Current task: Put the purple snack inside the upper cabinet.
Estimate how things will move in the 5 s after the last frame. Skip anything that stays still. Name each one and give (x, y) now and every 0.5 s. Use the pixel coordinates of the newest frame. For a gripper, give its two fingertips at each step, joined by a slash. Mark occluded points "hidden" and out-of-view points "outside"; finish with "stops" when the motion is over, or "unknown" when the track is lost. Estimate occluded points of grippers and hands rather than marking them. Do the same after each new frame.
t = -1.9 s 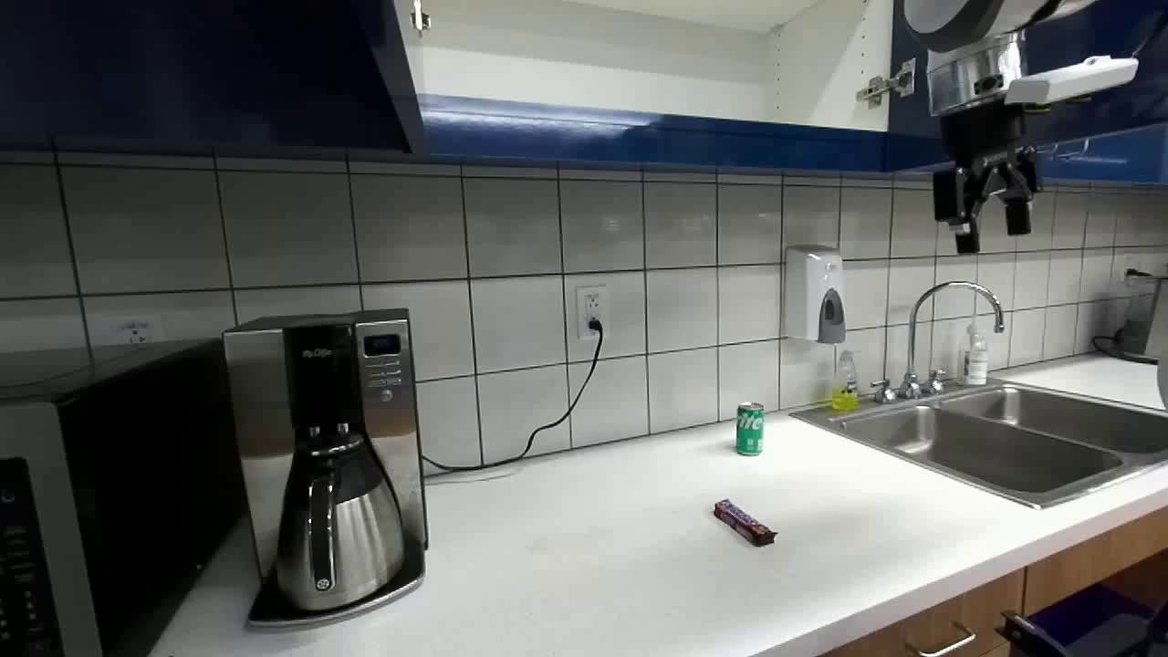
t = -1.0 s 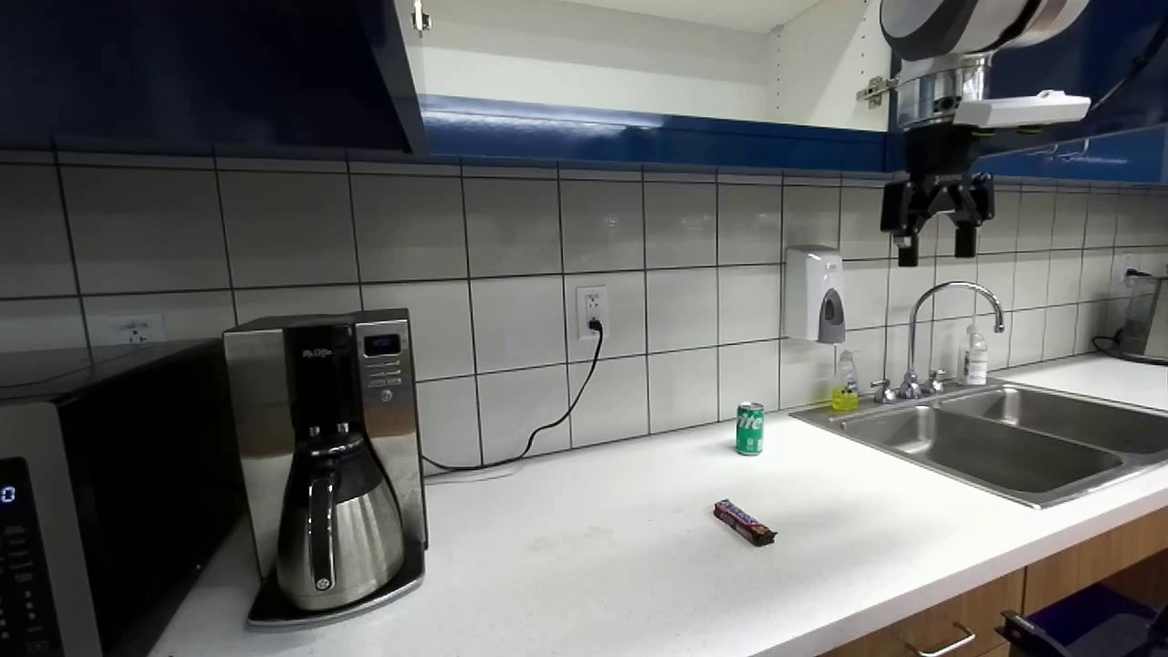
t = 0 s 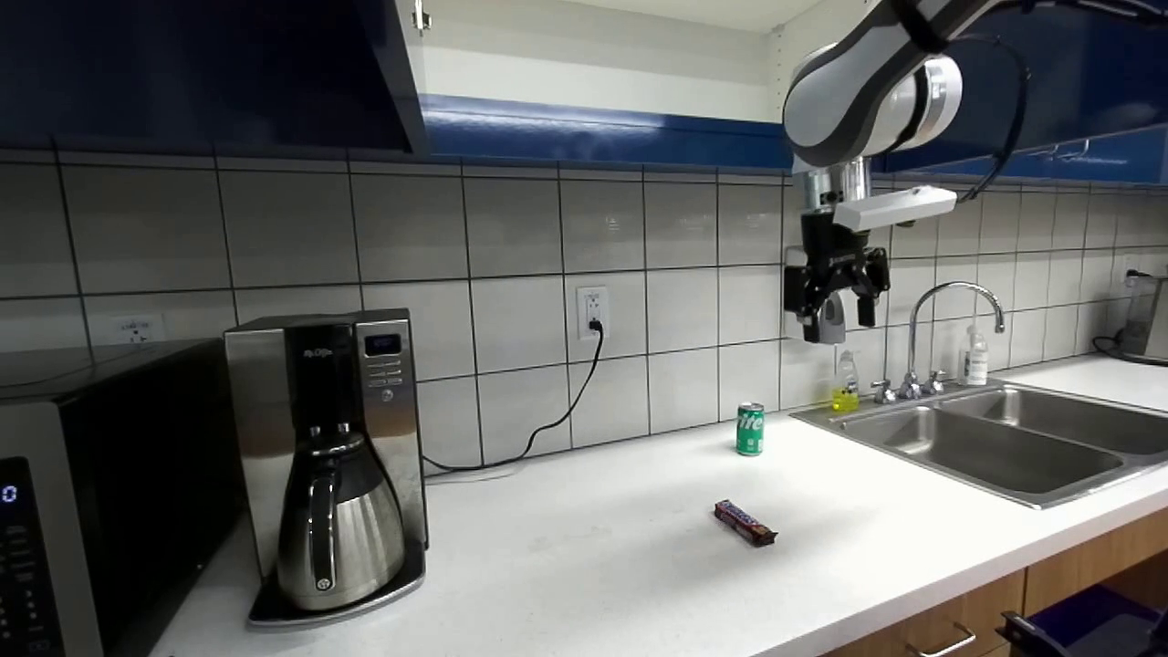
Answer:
gripper: (863, 325)/(815, 341) (859, 382)/(811, 399) (858, 410)/(808, 426) (848, 436)/(798, 450) (804, 461)/(757, 472) (782, 475)/(737, 486) (774, 488)/(730, 500) (764, 496)/(721, 509) (762, 505)/(719, 518) (760, 512)/(718, 525) (753, 521)/(721, 531)

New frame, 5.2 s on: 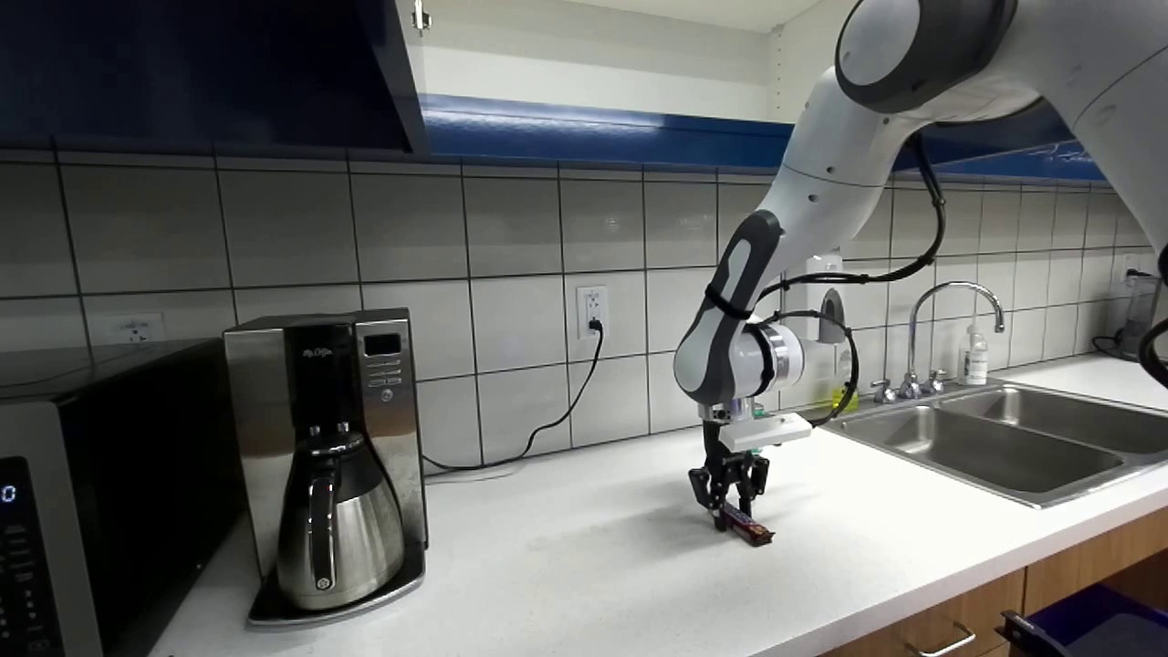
purple snack bar: (745, 522) (741, 517) (757, 475) (783, 458) (825, 426) (869, 350) (877, 228) (844, 115) (801, 45) (768, 34) (747, 49)
gripper: (745, 522)/(722, 530) (741, 516)/(728, 521) (757, 472)/(745, 476) (782, 460)/(770, 465) (821, 431)/(807, 436) (870, 352)/(855, 357) (881, 229)/(866, 233) (841, 110)/(826, 113) (797, 38)/(782, 40) (768, 35)/(753, 37) (743, 52)/(728, 53)

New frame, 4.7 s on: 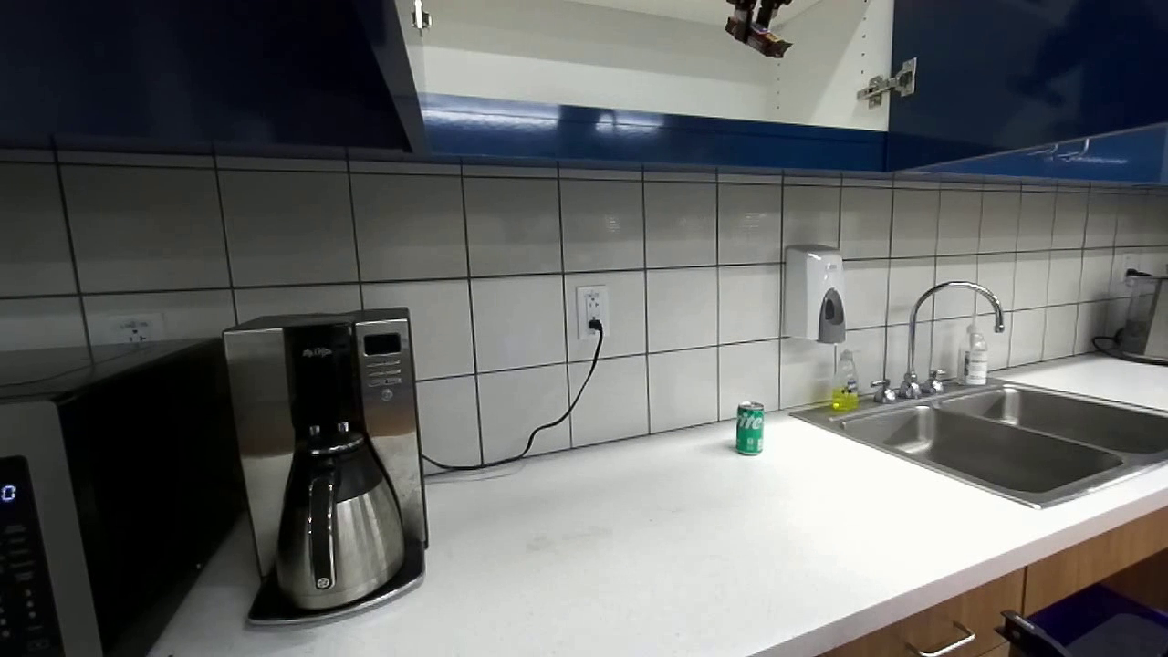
purple snack bar: (757, 37) (742, 55) (727, 72) (717, 87) (710, 102) (708, 107) stops
gripper: (757, 40)/(742, 41) (739, 59)/(724, 60) (730, 74)/(716, 76) (720, 88)/(706, 90) (712, 105)/(698, 107) (707, 111)/(693, 113) (715, 117)/(684, 121) (731, 107)/(685, 115) (740, 92)/(693, 99) (751, 68)/(702, 73) (776, 53)/(726, 55)

